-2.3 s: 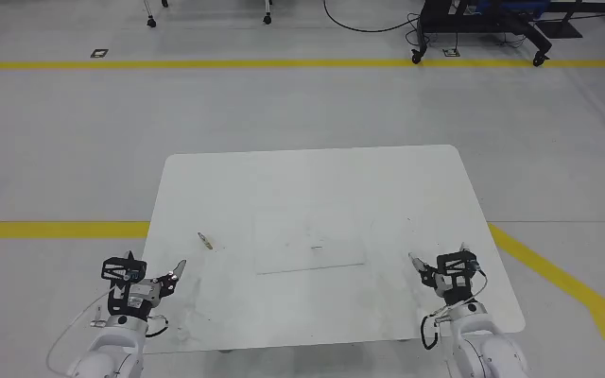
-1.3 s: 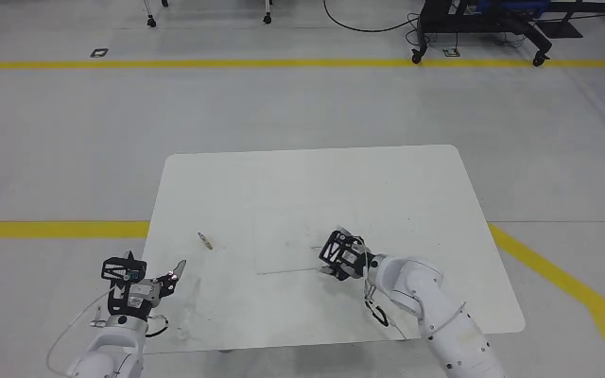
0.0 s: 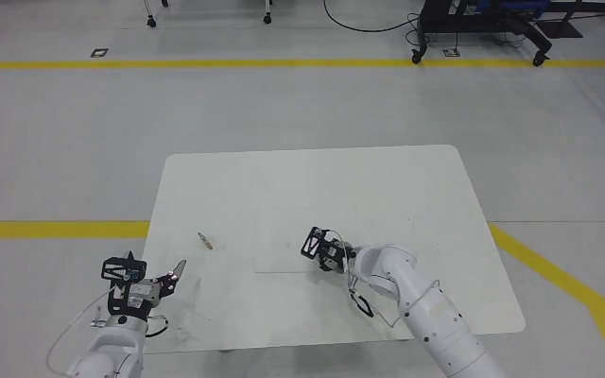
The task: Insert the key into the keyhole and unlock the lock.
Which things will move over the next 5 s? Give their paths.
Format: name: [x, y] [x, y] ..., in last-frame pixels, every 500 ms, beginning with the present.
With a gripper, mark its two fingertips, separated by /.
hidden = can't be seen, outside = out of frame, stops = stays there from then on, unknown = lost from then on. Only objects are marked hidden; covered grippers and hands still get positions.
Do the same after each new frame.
small silver key: hidden hidden [331, 252] [342, 253] [316, 263] [303, 263] [293, 258] [286, 258] [282, 261] stops
robot's left gripper: [128, 254]/[188, 263] [128, 254]/[188, 263] [128, 254]/[188, 263] [131, 246]/[192, 257] [247, 260]/[251, 320] [271, 253]/[267, 271] [274, 252]/[272, 265] [278, 254]/[275, 264] [279, 257]/[277, 265] stops
robot's right gripper: [312, 252]/[313, 251] [314, 245]/[314, 244] [336, 255]/[336, 254] [342, 252]/[342, 252] [317, 261]/[317, 261] [305, 260]/[305, 259] [294, 249]/[294, 249] [286, 253]/[286, 253] [283, 258]/[283, 258] stops

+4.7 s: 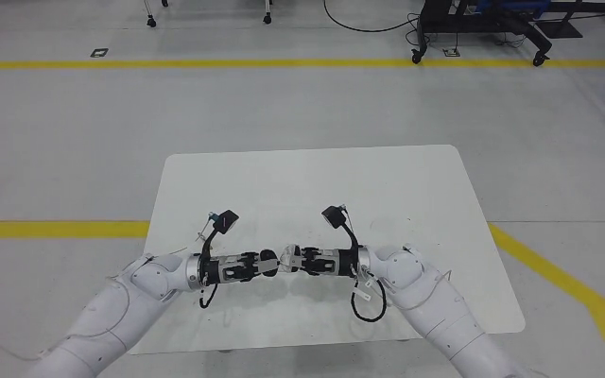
small silver key: [281, 263] [282, 260] [282, 258] [286, 255] [298, 247] [310, 239] stops
robot's left gripper: [279, 263]/[279, 263] [278, 261]/[278, 261] [277, 260]/[277, 261] [268, 246]/[263, 265] [218, 216]/[225, 261] [196, 201]/[215, 245] [198, 191]/[211, 251] [197, 201]/[184, 256] [209, 215]/[194, 254] [212, 223]/[201, 246] [206, 237]/[206, 238]
robot's right gripper: [280, 260]/[280, 260] [283, 260]/[283, 257] [282, 260]/[282, 260] [292, 252]/[292, 252] [316, 238]/[316, 238] stops

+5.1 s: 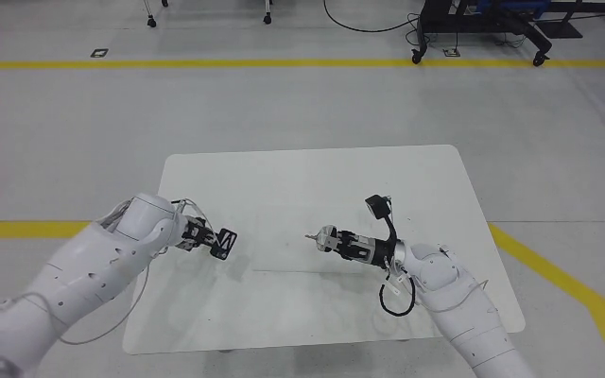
small silver key: [313, 237] [313, 237] [313, 235] [313, 225] [319, 221] [352, 201] [345, 191] [329, 183] [314, 186] [305, 199] [310, 208]
brass padlock: hidden [208, 202] [213, 202] [237, 196] [243, 199] [274, 218] [290, 219] [304, 215] [308, 217] [300, 220] [280, 211]
robot's left gripper: [206, 239]/[205, 240] [211, 208]/[211, 209] [202, 202]/[202, 203] [225, 180]/[225, 181] [231, 195]/[231, 196] [258, 212]/[258, 212] [301, 221]/[301, 221] [306, 213]/[306, 213] [307, 215]/[307, 215] [304, 213]/[304, 213] [276, 190]/[275, 190]
robot's right gripper: [316, 238]/[316, 238] [316, 238]/[316, 238] [316, 238]/[316, 238] [316, 226]/[316, 226] [316, 226]/[316, 226] [346, 204]/[346, 204] [334, 205]/[334, 205] [314, 194]/[313, 194] [321, 182]/[321, 182] [307, 203]/[307, 203] [324, 205]/[324, 205]

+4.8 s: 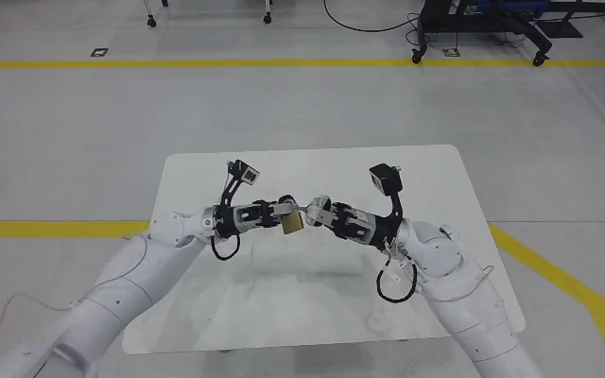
small silver key: [303, 209] [320, 207] [307, 201] [294, 196] [296, 191] [294, 187] [293, 187] [289, 190] [290, 187] [289, 193] [289, 197]
brass padlock: [291, 218] [264, 199] [271, 187] [279, 174] stops
robot's left gripper: [298, 206]/[298, 206] [273, 189]/[272, 188] [266, 166]/[265, 165] [286, 159]/[285, 159] [287, 158]/[287, 157] [287, 158]/[286, 158] [288, 159]/[287, 159] [287, 159]/[286, 158] [285, 157]/[284, 156] [279, 153]/[279, 153] [287, 157]/[287, 157]
robot's right gripper: [306, 211]/[306, 211] [324, 210]/[324, 210] [317, 197]/[317, 197] [297, 198]/[297, 198] [298, 193]/[299, 193] [297, 190]/[297, 190] [297, 188]/[297, 188] [291, 191]/[291, 190] [288, 190]/[288, 190] [292, 190]/[293, 190] [287, 204]/[287, 204]

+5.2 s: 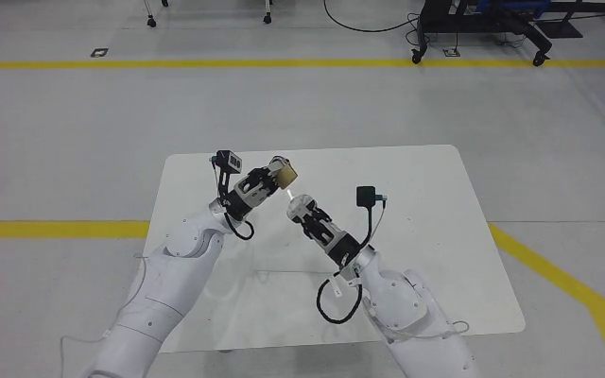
brass padlock: [284, 173] [285, 176] [287, 177] [290, 180] [292, 183] [291, 182] [290, 181] [290, 180] [285, 175] [289, 175] [293, 177]
robot's left gripper: [289, 160]/[288, 159] [290, 163]/[290, 163] [293, 166]/[293, 165] [295, 169]/[295, 169] [298, 173]/[298, 172] [297, 171]/[296, 171] [294, 168]/[294, 168] [293, 167]/[293, 166] [287, 160]/[287, 160] [293, 159]/[293, 159] [293, 160]/[293, 160]
robot's right gripper: [290, 200]/[291, 201] [293, 198]/[293, 198] [295, 197]/[295, 198] [296, 199]/[296, 199] [297, 197]/[297, 197] [291, 195]/[301, 197] [298, 200]/[299, 200] [298, 196]/[298, 196] [294, 198]/[310, 202] [304, 197]/[292, 210] [300, 189]/[295, 196]

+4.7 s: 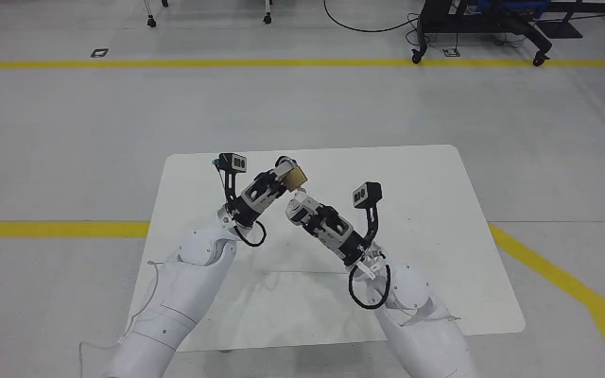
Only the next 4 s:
small silver key: [299, 190] [300, 192] [300, 194] [295, 195] [275, 216] [283, 250] [285, 261] stops
brass padlock: [292, 175] [293, 178] [293, 179] [286, 179] [275, 200] [285, 236] [288, 248] stops
robot's left gripper: [295, 160]/[295, 160] [296, 163]/[296, 163] [297, 165]/[297, 165] [287, 160]/[287, 160] [275, 165]/[275, 164] [298, 228]/[298, 228] [277, 243]/[299, 238] [251, 186]/[273, 181] [196, 157]/[222, 169]
robot's right gripper: [298, 192]/[291, 201] [301, 188]/[297, 193] [298, 192]/[297, 192] [301, 194]/[300, 194] [334, 183]/[307, 204] stops

